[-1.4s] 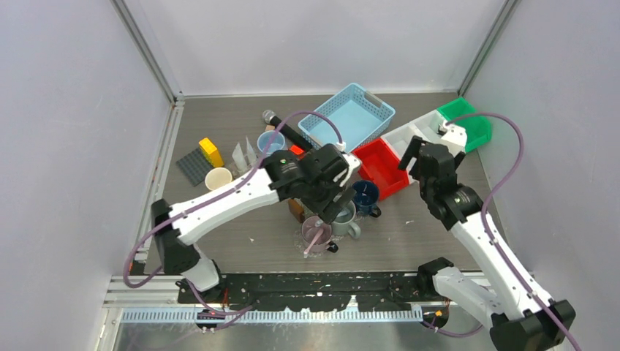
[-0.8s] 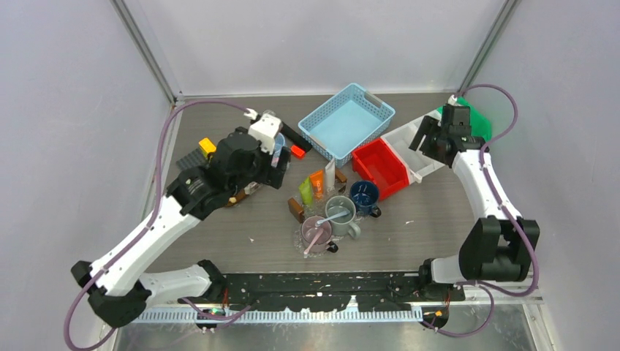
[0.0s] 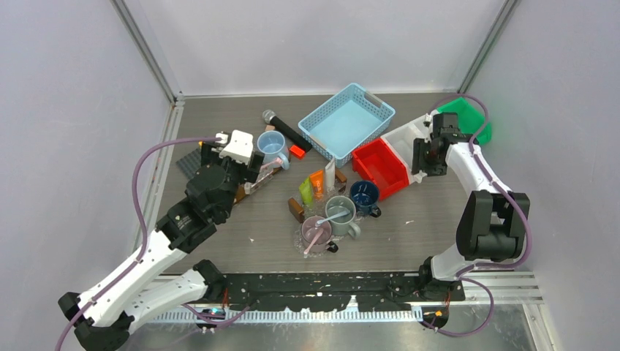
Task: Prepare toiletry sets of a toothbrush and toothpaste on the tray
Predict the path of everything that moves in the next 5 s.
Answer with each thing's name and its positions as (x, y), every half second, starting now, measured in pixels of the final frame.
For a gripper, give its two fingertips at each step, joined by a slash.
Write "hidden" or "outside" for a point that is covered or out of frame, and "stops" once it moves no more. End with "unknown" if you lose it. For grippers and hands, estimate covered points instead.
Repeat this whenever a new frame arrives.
white toothbrush: hidden hidden (411, 150) (411, 143) (392, 160) (373, 187) (369, 193) (366, 200) (363, 205) stops
robot's left gripper: (221, 142)/(252, 151) (219, 141)/(250, 149) (219, 141)/(250, 149) (218, 141)/(249, 149) (215, 140)/(246, 147) (215, 141)/(246, 148) (215, 141)/(245, 148) (213, 141)/(244, 147) (209, 141)/(241, 146) (203, 141)/(235, 145) (160, 151)/(197, 150)
robot's right gripper: (414, 173)/(428, 175) (413, 177)/(424, 178) (416, 176)/(421, 176) (420, 165)/(425, 167) (392, 188)/(397, 190) (380, 215)/(385, 216) (371, 218)/(376, 219) (367, 216)/(374, 218) (350, 204)/(364, 210) (344, 186)/(360, 191) (400, 143)/(434, 148)

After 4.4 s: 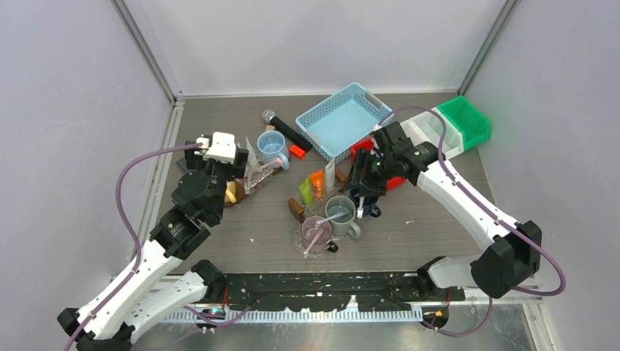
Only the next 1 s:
robot's left gripper: (204, 141)/(235, 145) (167, 149)/(204, 149) (104, 182)/(146, 173)
robot's right gripper: (344, 189)/(359, 194) (393, 145)/(426, 149) (460, 155)/(498, 168)

